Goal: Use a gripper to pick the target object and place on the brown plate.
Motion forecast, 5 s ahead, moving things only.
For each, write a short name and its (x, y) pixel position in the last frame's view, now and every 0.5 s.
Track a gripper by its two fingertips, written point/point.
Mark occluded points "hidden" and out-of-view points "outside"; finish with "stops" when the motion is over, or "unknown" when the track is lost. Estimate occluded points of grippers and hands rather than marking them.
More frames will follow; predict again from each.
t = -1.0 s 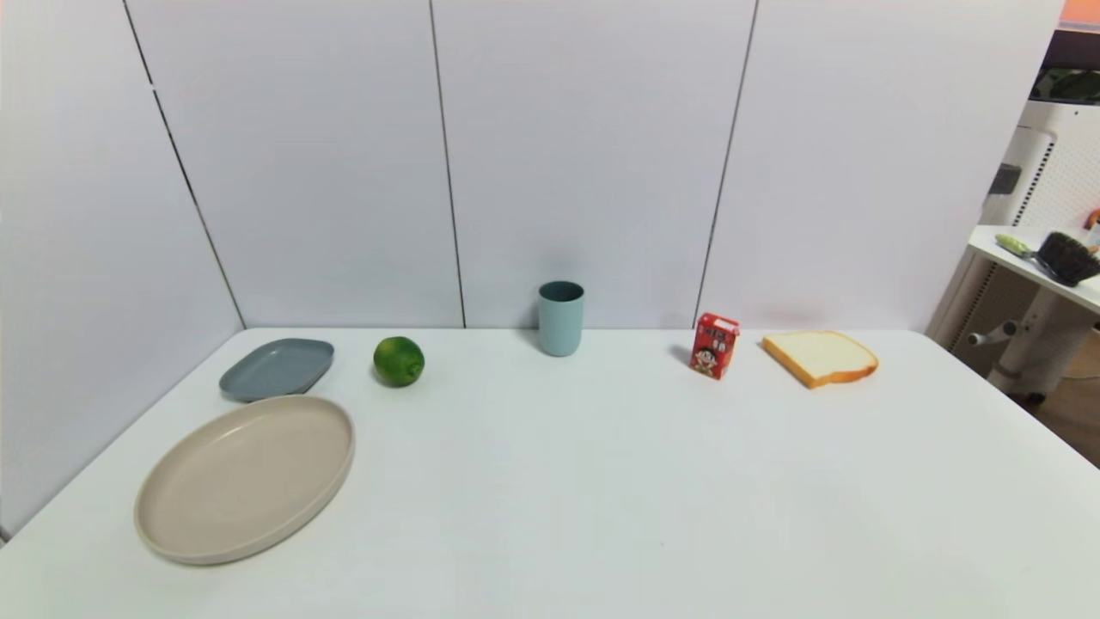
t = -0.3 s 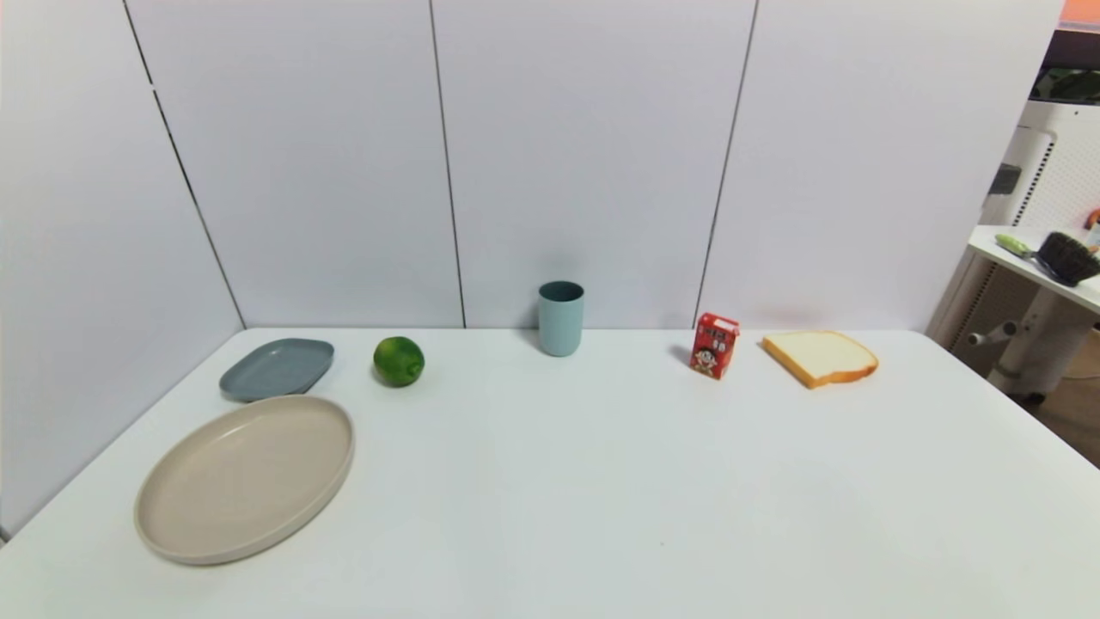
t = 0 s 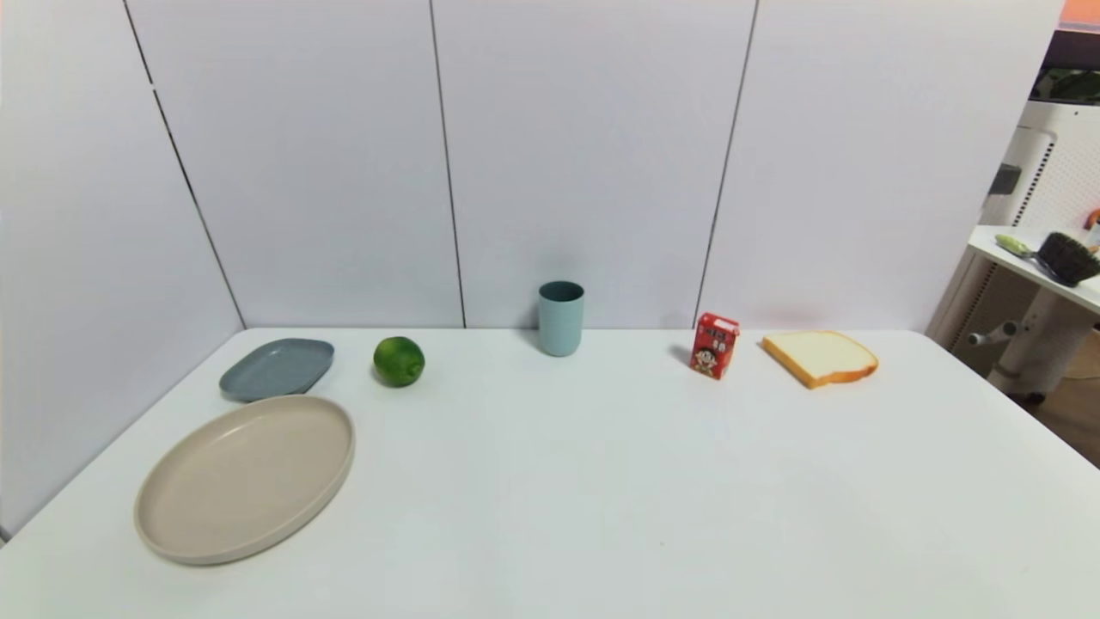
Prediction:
robot's left gripper: outside outside/(48, 465) (303, 126)/(367, 205) (550, 261)/(579, 325) (578, 275)/(606, 331) (559, 280)/(591, 329) (557, 294)/(587, 341) (557, 287)/(590, 333) (564, 305)/(596, 351) (570, 324)/(585, 347) (573, 329)/(574, 332)

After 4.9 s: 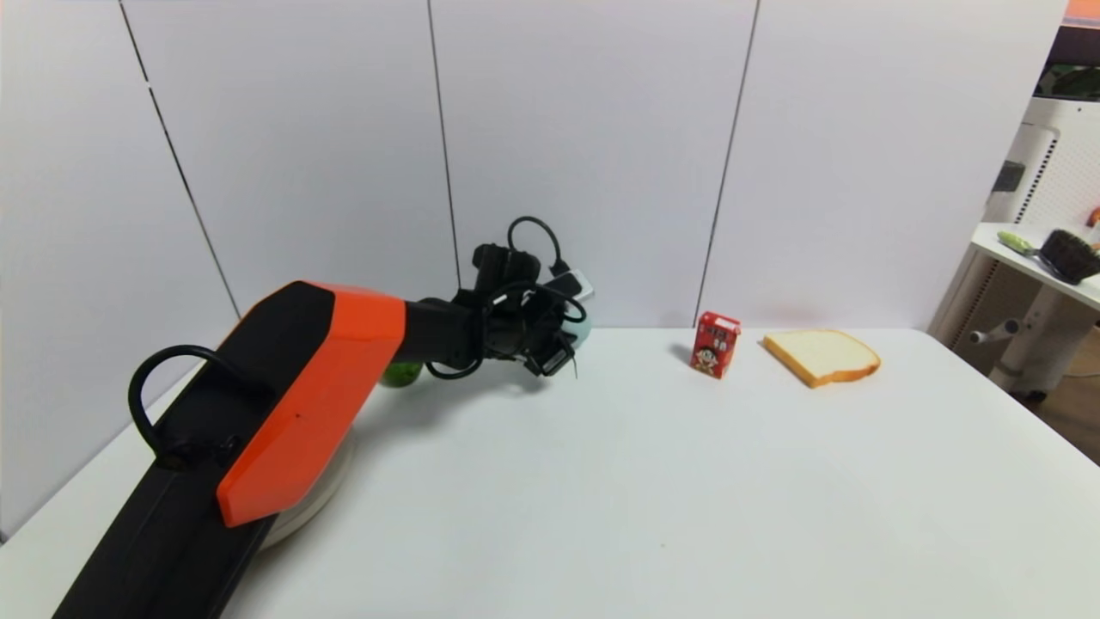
light blue cup: (564, 316) (549, 294) (433, 271) (208, 410) (220, 430) (234, 440) (246, 450) stops
robot's left gripper: (574, 332)/(575, 334) (567, 308)/(569, 311) (464, 281)/(467, 284) (213, 422)/(215, 426) (223, 450)/(226, 454) (247, 449)/(259, 465) (237, 427)/(267, 468) (148, 346)/(211, 402) (94, 488)/(192, 539) outside outside

